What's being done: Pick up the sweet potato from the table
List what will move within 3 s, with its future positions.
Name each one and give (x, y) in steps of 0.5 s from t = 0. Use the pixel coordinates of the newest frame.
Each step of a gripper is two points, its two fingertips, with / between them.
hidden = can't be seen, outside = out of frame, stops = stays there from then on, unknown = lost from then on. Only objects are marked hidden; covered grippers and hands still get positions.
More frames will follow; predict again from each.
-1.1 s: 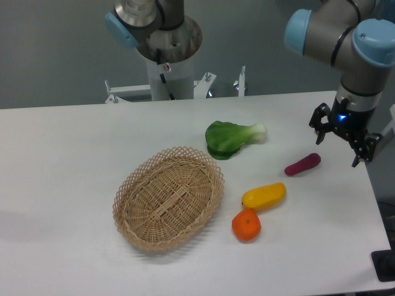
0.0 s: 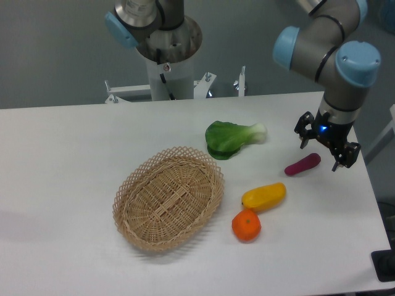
purple sweet potato: (302, 165) (302, 165) (302, 165) (302, 165) (304, 166) (318, 164) (313, 173)
gripper: (332, 168)/(303, 147) (327, 168)/(304, 146) (318, 172)/(296, 150) (313, 173)/(294, 153) (308, 167)/(302, 161) (325, 164)/(318, 158) (322, 172)/(313, 166)

